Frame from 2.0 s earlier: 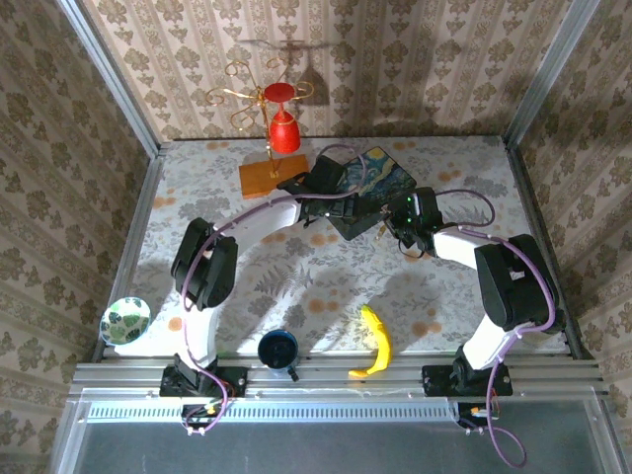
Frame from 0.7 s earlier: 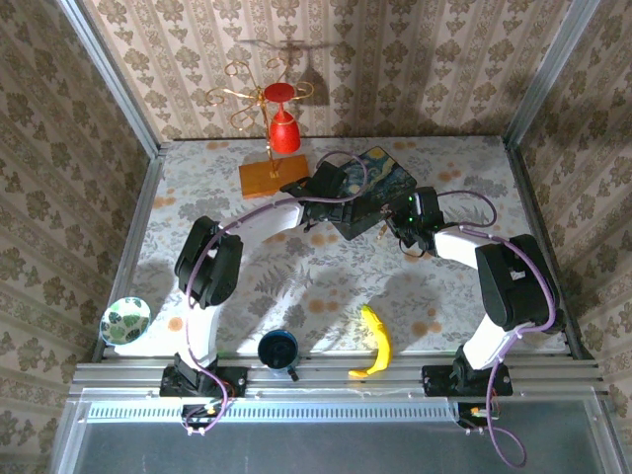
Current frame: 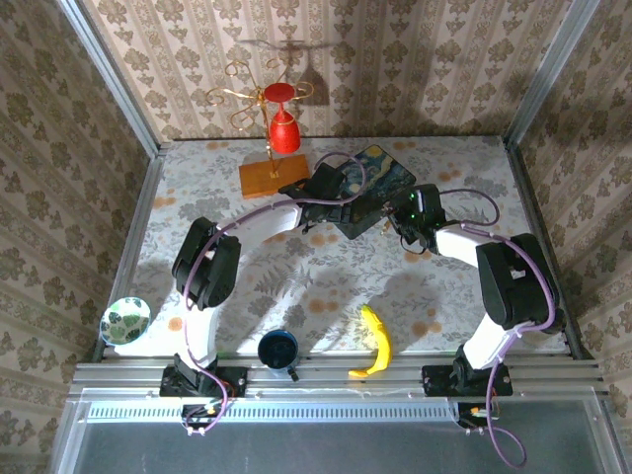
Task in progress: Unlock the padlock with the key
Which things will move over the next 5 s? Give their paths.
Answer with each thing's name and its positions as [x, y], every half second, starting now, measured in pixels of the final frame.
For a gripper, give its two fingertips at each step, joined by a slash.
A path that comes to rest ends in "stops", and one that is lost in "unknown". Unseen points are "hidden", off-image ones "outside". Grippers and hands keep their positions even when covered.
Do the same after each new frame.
Starry Night tin box: [365, 191] [364, 189] [364, 189] [369, 197] [373, 204] [372, 204] [370, 203] [366, 202] [362, 200] stops
small brass padlock: [386, 223] [388, 218] [388, 219] [389, 235] [391, 245] [389, 243] [390, 238] [391, 229] [395, 220] [403, 221] [410, 225]
robot's left gripper: [311, 207]/[344, 211] [311, 207]/[343, 211] [307, 208]/[340, 212] [303, 199]/[337, 204] [318, 190]/[351, 198] [316, 193]/[349, 201] [315, 194]/[347, 201] [311, 194]/[343, 200] [309, 195]/[342, 201] stops
robot's right gripper: [393, 216]/[393, 217] [393, 213]/[393, 213] [392, 212]/[393, 212] [392, 227]/[393, 228] [397, 237]/[397, 238] [395, 237]/[395, 237] [398, 233]/[398, 234] [399, 219]/[400, 219] [406, 214]/[406, 214] [409, 209]/[409, 209] [424, 225]/[424, 225]

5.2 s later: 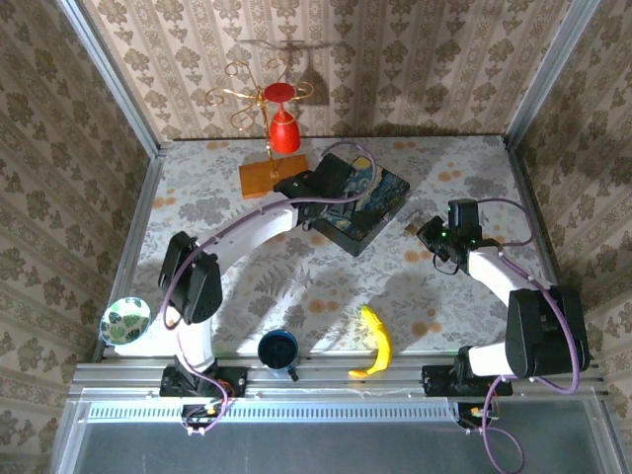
robot's left gripper: [310, 191]/[345, 200] [349, 225]/[381, 239] [368, 240]/[394, 252] [335, 228]/[364, 235] [295, 219]/[330, 225] [183, 242]/[223, 235] [161, 251]/[198, 240] [181, 233]/[218, 230] [189, 228]/[222, 228] [194, 221]/[227, 222] [195, 220]/[228, 222]
robot's right gripper: [421, 232]/[421, 233] [422, 241]/[422, 241] [426, 239]/[428, 240] [436, 230]/[444, 235] [447, 220]/[479, 237] [456, 233]/[491, 247] [453, 223]/[489, 234] [450, 218]/[486, 228] [445, 221]/[481, 227] [431, 226]/[465, 230] [423, 215]/[457, 215]

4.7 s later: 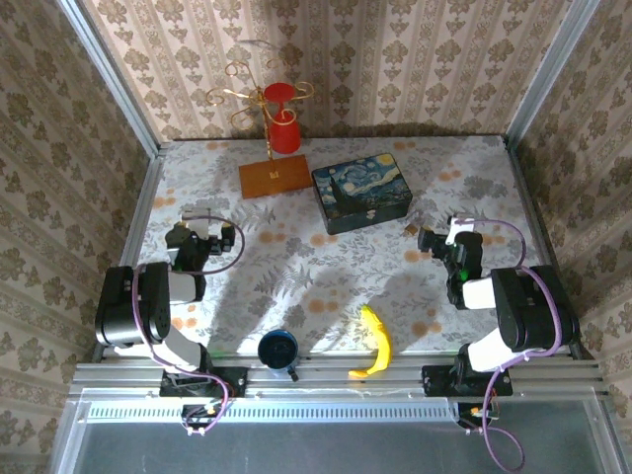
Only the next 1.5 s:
robot's right gripper: [428, 227]/[462, 230] [421, 217]/[454, 217] stops

